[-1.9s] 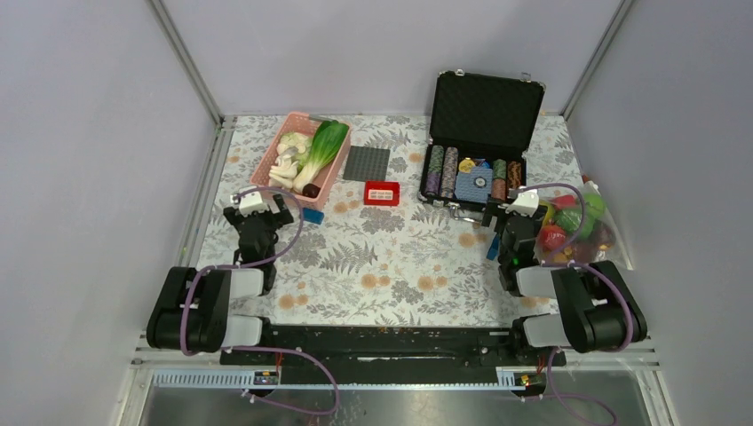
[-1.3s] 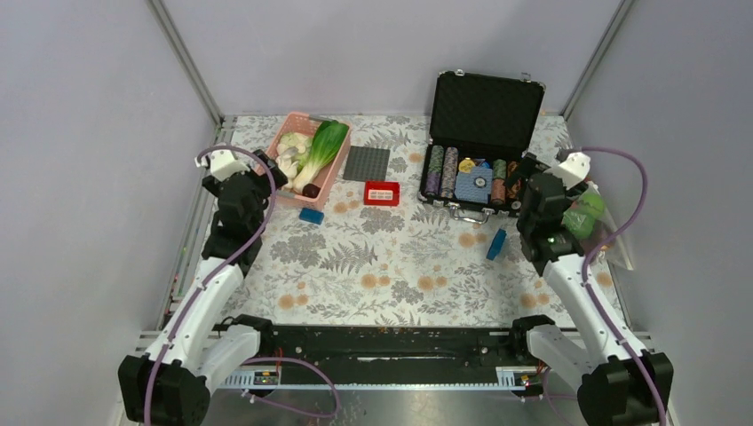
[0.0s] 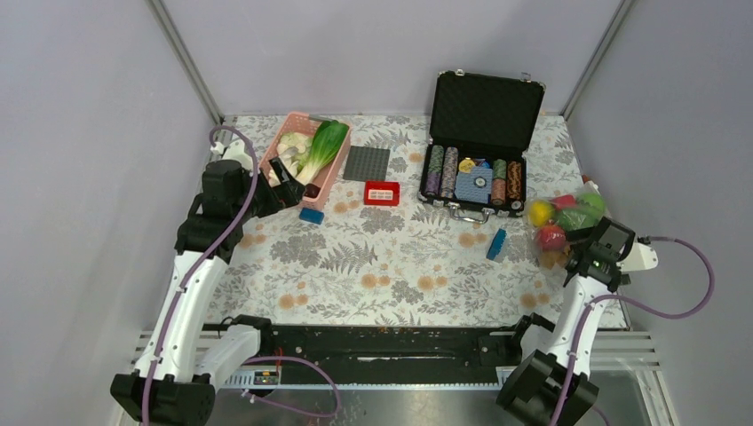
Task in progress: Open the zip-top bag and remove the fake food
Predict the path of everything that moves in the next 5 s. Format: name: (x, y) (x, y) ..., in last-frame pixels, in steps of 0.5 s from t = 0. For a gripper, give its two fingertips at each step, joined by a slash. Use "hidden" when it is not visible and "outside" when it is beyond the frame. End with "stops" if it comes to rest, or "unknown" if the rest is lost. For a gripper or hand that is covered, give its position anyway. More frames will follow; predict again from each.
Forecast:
clear zip-top bag of fake food: (573, 228) (569, 225) (565, 221) (548, 219) (508, 225) (444, 249) (405, 266) (406, 266) (406, 266) (406, 265) (404, 260)
green toy watermelon: (591, 205) hidden hidden hidden hidden hidden (412, 234) (412, 234) (412, 234) (413, 234) (421, 236)
robot's left gripper: (272, 198)/(304, 187) (275, 201)/(306, 190) (276, 203)/(307, 193) (266, 206)/(298, 195) (264, 214)/(296, 204) (263, 229)/(295, 219) (269, 240)/(300, 231) (304, 245)/(329, 240) (356, 293)/(368, 293) (360, 291)/(372, 291) (354, 274)/(367, 272)
robot's right gripper: (577, 239)/(586, 272) (553, 237)/(561, 259) (563, 243)/(563, 243) (552, 207)/(552, 207) (504, 194)/(504, 194) (423, 237)/(423, 237) (414, 291)/(445, 286) (466, 264)/(497, 275) (471, 260)/(486, 265) (460, 258)/(474, 260) (447, 280)/(461, 281)

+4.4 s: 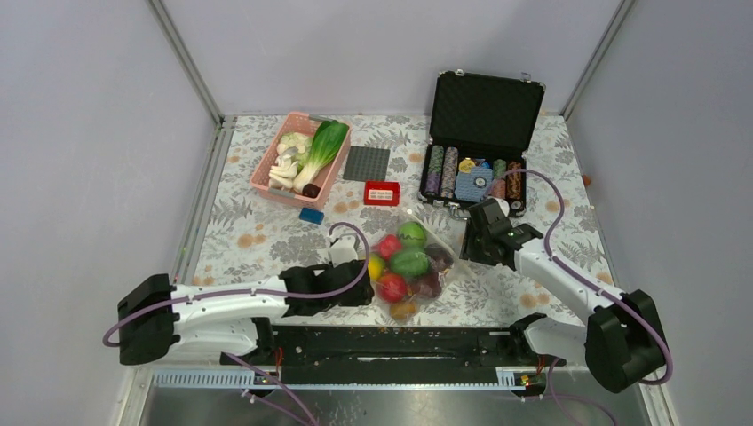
clear zip-top bag of fake food: (406, 266) (404, 261) (402, 256) (401, 255) (401, 255) (401, 255) (420, 243) (438, 238) (437, 255) (438, 264) (442, 272)
green toy watermelon: (412, 234) (420, 236) (427, 237) (431, 238) (431, 238) (429, 237) (439, 219) (435, 210) (417, 239) (416, 255) (420, 269)
robot's left gripper: (359, 291)/(372, 291) (354, 281)/(367, 280) (344, 250)/(362, 248) (317, 255)/(339, 251) (312, 254)/(336, 250) (311, 255)/(335, 250) (304, 256)/(332, 251) (296, 245)/(326, 241) (295, 243)/(324, 244) (334, 237)/(354, 255) (361, 238)/(372, 265)
robot's right gripper: (462, 255)/(476, 258) (450, 277)/(464, 278) (432, 289)/(448, 289) (445, 273)/(462, 279) (436, 265)/(447, 272) (437, 266)/(439, 268) (449, 238)/(449, 238) (447, 222)/(447, 222) (431, 260)/(431, 260) (446, 267)/(446, 267) (455, 275)/(455, 275)

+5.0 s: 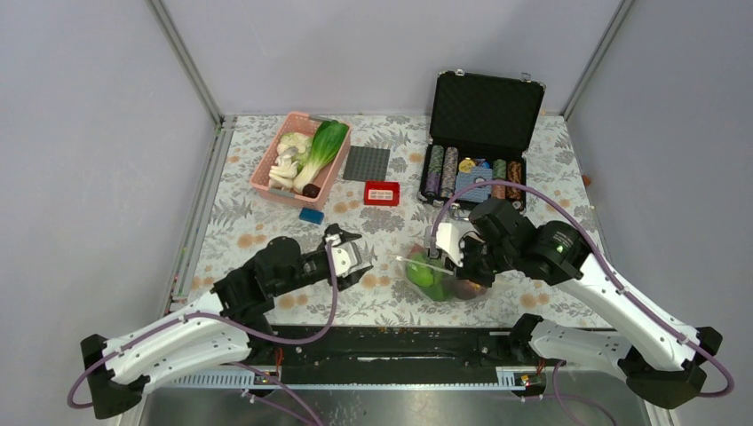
green toy watermelon: (420, 271) (421, 273) (420, 274) (420, 275) (419, 275) (419, 276) (420, 277) (420, 278) (422, 282) stops
robot's left gripper: (362, 238)/(373, 265) (379, 249)/(383, 271) (388, 252)/(390, 273) (393, 253)/(394, 271) (393, 257)/(394, 269) (395, 262)/(395, 268) (394, 264)/(394, 268) (394, 267)/(394, 267) (398, 268)/(398, 268) (399, 273)/(399, 273) (399, 274)/(399, 275)
robot's right gripper: (456, 276)/(456, 276) (457, 278)/(457, 278) (455, 280)/(455, 280) (455, 280)/(455, 280) (454, 280)/(454, 280) (454, 282)/(454, 282) (455, 282)/(455, 282) (451, 292)/(453, 263) (425, 283)/(425, 255) (402, 280)/(401, 261) (397, 281)/(398, 264)

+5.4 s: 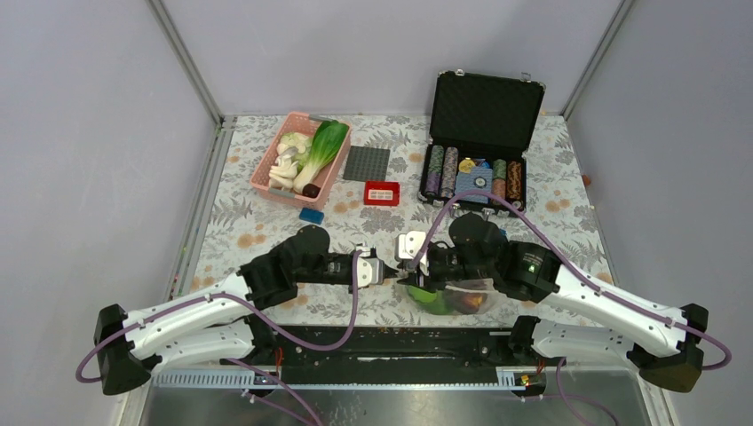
clear zip-top bag of fake food: (446, 287) (439, 286) (429, 286) (410, 286) (396, 287) stops
green toy watermelon: (424, 286) (418, 283) (410, 281) (389, 279) (373, 278) (370, 277) (371, 278) (375, 280) stops
robot's left gripper: (399, 274)/(399, 275) (398, 274)/(398, 274) (384, 266)/(384, 267) (356, 261)/(356, 262) (338, 261)/(338, 261) (336, 260)/(336, 261) (338, 261)/(338, 261) (349, 262)/(349, 263) stops
robot's right gripper: (397, 282)/(397, 267) (397, 273)/(397, 273) (414, 270)/(414, 270) (427, 271)/(427, 270) (441, 275)/(441, 275) (450, 278)/(450, 278) (449, 297)/(454, 266) (425, 296)/(432, 253) (420, 294)/(426, 257) (414, 289)/(420, 259) (409, 276)/(410, 270)

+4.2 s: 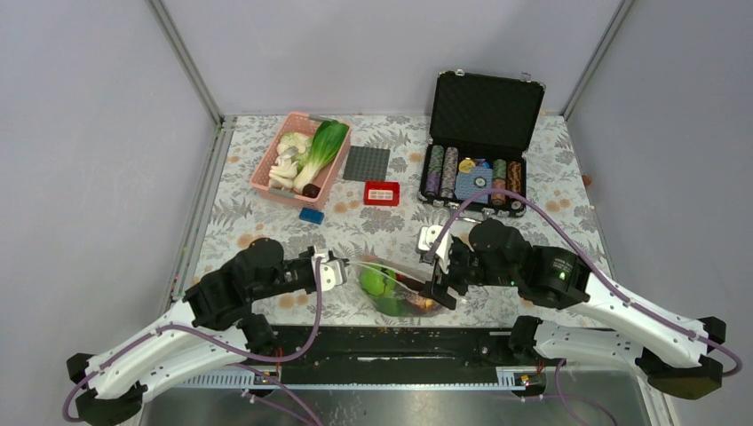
clear zip-top bag of fake food: (399, 287) (399, 287) (400, 286) (401, 279) (408, 265) (405, 265) (396, 266) (390, 266) (398, 267) (411, 270) (407, 271)
green toy watermelon: (376, 280) (377, 280) (377, 279) (379, 274) (388, 265) (384, 266) (371, 264) (362, 262) (371, 258) (385, 255) (381, 257)
robot's left gripper: (349, 262)/(350, 262) (350, 263)/(350, 264) (350, 262)/(351, 266) (334, 230)/(358, 263) (343, 233)/(370, 242) (341, 254)/(366, 255) (344, 269)/(365, 267) (341, 267)/(355, 265) (353, 260)/(353, 259) (363, 249)/(363, 249) (358, 254)/(359, 254)
robot's right gripper: (419, 293)/(425, 258) (409, 285)/(414, 263) (406, 271)/(406, 271) (406, 253)/(406, 253) (418, 221)/(418, 221) (400, 244)/(400, 244) (379, 245)/(379, 245) (383, 241)/(383, 241) (392, 242)/(392, 242) (409, 245)/(409, 245) (404, 249)/(404, 249)

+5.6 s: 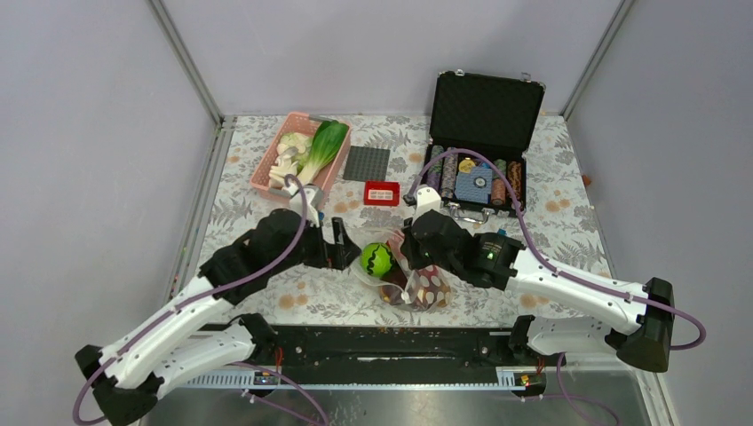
clear zip-top bag of fake food: (405, 271) (403, 271) (404, 271) (408, 271) (411, 271) (412, 271) (416, 270) (421, 270) (426, 272) stops
green toy watermelon: (376, 259) (376, 260) (377, 260) (379, 261) (379, 261) (378, 261) (381, 260) (385, 258) (388, 260) (390, 263) (392, 271)
robot's left gripper: (328, 245)/(359, 249) (290, 239)/(325, 239) (324, 239)/(352, 251) (365, 252)/(389, 277) (372, 247)/(396, 271) (371, 252)/(397, 276) (366, 253)/(394, 275) (371, 253)/(400, 274) (375, 257)/(402, 277) (380, 260)/(400, 275) (372, 265)/(391, 281)

